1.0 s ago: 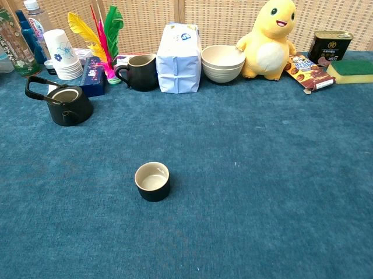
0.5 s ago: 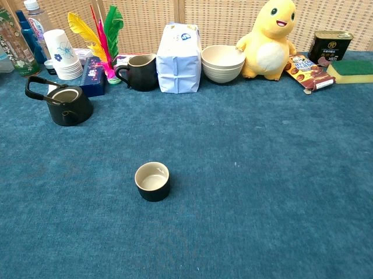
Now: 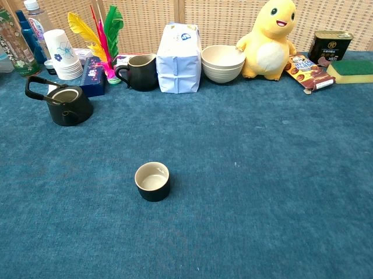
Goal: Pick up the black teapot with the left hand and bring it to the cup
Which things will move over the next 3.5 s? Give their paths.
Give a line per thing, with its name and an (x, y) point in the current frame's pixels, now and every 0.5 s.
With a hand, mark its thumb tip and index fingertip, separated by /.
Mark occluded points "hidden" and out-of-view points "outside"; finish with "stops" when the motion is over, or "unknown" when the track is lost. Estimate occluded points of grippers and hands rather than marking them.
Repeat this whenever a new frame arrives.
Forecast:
black teapot: (66, 104) (66, 104) (66, 104) (74, 102) (59, 107) (63, 108) (80, 116) (83, 127)
left robot hand: outside (13, 98)/(48, 47) (26, 97)/(67, 52) (45, 97)/(77, 64) (52, 81)/(60, 70) (62, 72)/(67, 67) (78, 79)/(85, 73) (80, 88)/(88, 83)

